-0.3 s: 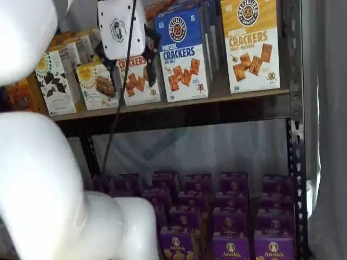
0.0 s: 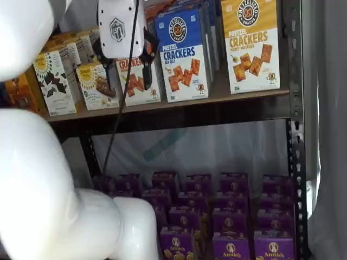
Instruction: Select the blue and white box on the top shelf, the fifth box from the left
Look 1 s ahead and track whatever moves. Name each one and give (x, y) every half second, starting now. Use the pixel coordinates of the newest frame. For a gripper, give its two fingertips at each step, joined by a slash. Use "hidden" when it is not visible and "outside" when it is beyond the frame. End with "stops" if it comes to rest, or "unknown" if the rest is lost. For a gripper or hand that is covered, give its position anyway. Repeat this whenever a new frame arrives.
robot gripper: (111, 91)/(147, 90) (119, 86)/(155, 82) (138, 64)/(171, 57)

